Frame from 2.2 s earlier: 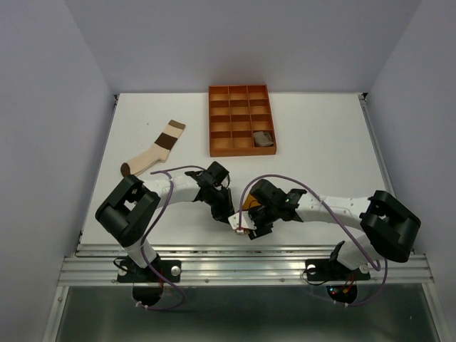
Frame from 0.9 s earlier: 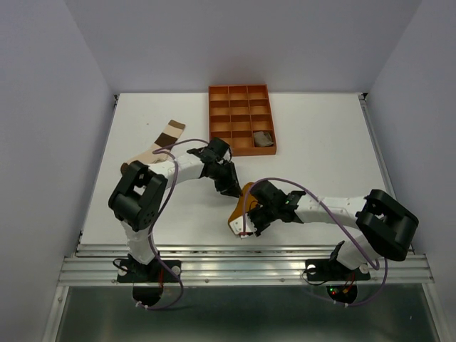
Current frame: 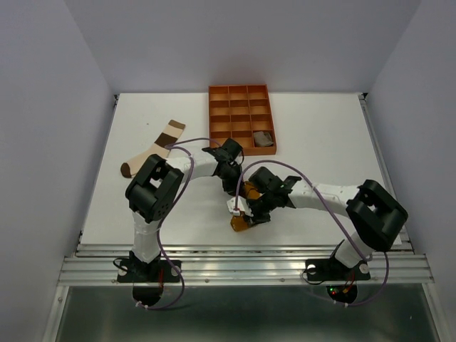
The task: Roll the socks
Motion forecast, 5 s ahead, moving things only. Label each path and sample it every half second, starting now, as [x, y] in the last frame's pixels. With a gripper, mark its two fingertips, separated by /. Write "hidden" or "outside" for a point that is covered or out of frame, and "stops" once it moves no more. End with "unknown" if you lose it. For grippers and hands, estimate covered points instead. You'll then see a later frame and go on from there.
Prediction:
robot's left gripper: [243, 197]/[245, 196] [242, 195]/[243, 194] [241, 194]/[242, 193] [233, 187]/[235, 186] [225, 183]/[228, 183] [222, 191]/[226, 189] [237, 197]/[242, 197] [234, 210]/[238, 209] [235, 213]/[240, 213] [241, 213]/[241, 213] [242, 212]/[242, 212]
robot's right gripper: [247, 226]/[246, 224] [248, 223]/[247, 221] [250, 220]/[249, 218] [245, 215]/[245, 214] [247, 216]/[247, 215] [248, 217]/[248, 216] [248, 217]/[248, 216] [248, 217]/[248, 216] [248, 217]/[248, 216] [249, 218]/[249, 216] [252, 215]/[252, 206]

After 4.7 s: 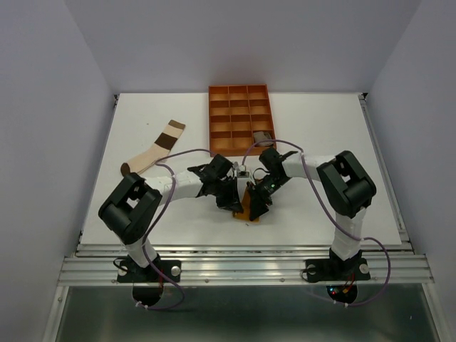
robot's left gripper: [242, 211]/[242, 211] [242, 212]/[242, 212] [243, 211]/[243, 211] [243, 212]/[243, 212] [243, 213]/[243, 213] [244, 214]/[244, 214] [247, 218]/[247, 218] [240, 213]/[240, 213] [231, 207]/[237, 205] [236, 185]/[245, 182] [236, 183]/[244, 181]
robot's right gripper: [250, 219]/[250, 214] [253, 210]/[254, 198] [258, 206]/[258, 191] [254, 214]/[250, 196] [260, 227]/[254, 211] [259, 225]/[253, 210] [253, 217]/[250, 208] [249, 214]/[248, 210] stops

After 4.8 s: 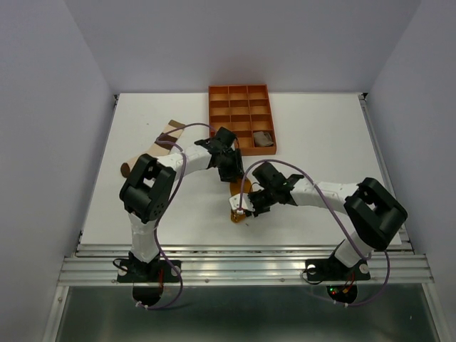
robot's left gripper: [237, 181]/[246, 179] [235, 183]/[243, 181] [236, 182]/[244, 180] [236, 182]/[244, 180] [230, 178]/[239, 177] [223, 182]/[232, 181] [226, 187]/[234, 185] [235, 203]/[243, 202] [238, 206]/[241, 206] [241, 208]/[241, 208] [243, 209]/[243, 209]
robot's right gripper: [246, 214]/[245, 211] [248, 213]/[247, 209] [252, 208]/[252, 206] [253, 208]/[253, 206] [249, 206]/[249, 205] [247, 211]/[247, 209] [251, 212]/[251, 211] [250, 212]/[250, 211] [250, 213]/[250, 211] [251, 213]/[251, 210] [253, 209]/[254, 199]

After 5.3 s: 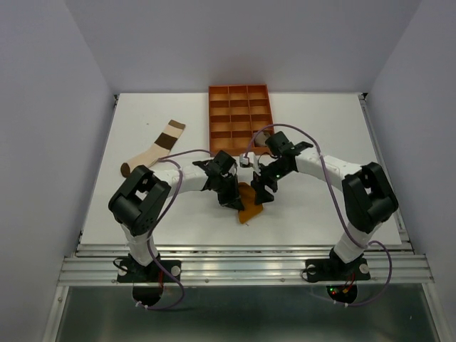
robot's left gripper: [243, 209]/[243, 209] [243, 210]/[243, 210] [241, 212]/[241, 212] [240, 212]/[240, 212] [240, 212]/[240, 212] [240, 212]/[240, 212] [237, 211]/[240, 209] [229, 195]/[236, 192] [218, 192]/[226, 189] [240, 192]/[246, 192] [234, 207]/[241, 207]
robot's right gripper: [254, 204]/[254, 190] [260, 212]/[256, 194] [257, 213]/[250, 199] [257, 217]/[250, 204] [258, 220]/[252, 208] [255, 218]/[250, 208] [251, 211]/[250, 210] [251, 208]/[250, 207] [255, 212]/[255, 211] stops

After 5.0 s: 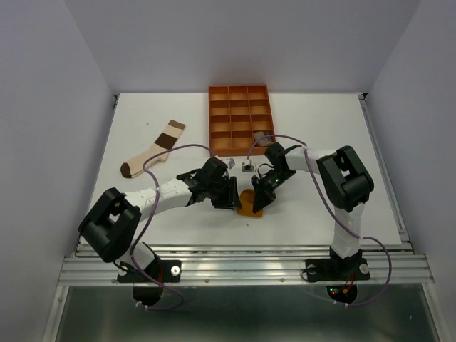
robot's left gripper: [234, 207]/[241, 207] [240, 209]/[243, 209] [245, 208]/[245, 208] [244, 206]/[244, 206] [245, 205]/[245, 205] [246, 207]/[246, 207] stops
robot's right gripper: [254, 211]/[254, 211] [254, 212]/[254, 211] [255, 215]/[255, 209] [257, 205]/[258, 194] [259, 200]/[258, 184] [264, 214]/[259, 196] [262, 216]/[255, 199] [266, 220]/[259, 205] [265, 221]/[258, 206] [261, 217]/[256, 206] [257, 212]/[255, 206]

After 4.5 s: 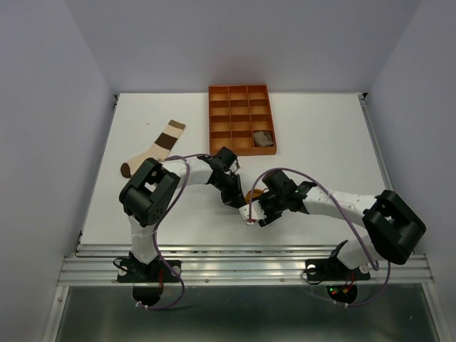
mustard orange sock: [254, 202] [254, 202] [253, 202] [254, 201] [255, 201] [255, 201] [255, 197] [255, 194] [255, 191] stops
robot's left gripper: [248, 210]/[248, 210] [246, 210]/[247, 209] [235, 197]/[241, 195] [232, 202]/[239, 201] [242, 202]/[248, 202] [245, 203]/[250, 203] [250, 201]/[250, 201] [249, 195]/[249, 195] stops
robot's right gripper: [261, 217]/[256, 206] [257, 212]/[255, 206] [257, 211]/[255, 205] [257, 209]/[256, 205] [256, 208]/[255, 205] [255, 207]/[255, 205] [256, 207]/[256, 204] [258, 206]/[258, 196] [257, 192]/[260, 176] [258, 168]/[265, 145] [262, 116]/[281, 104]

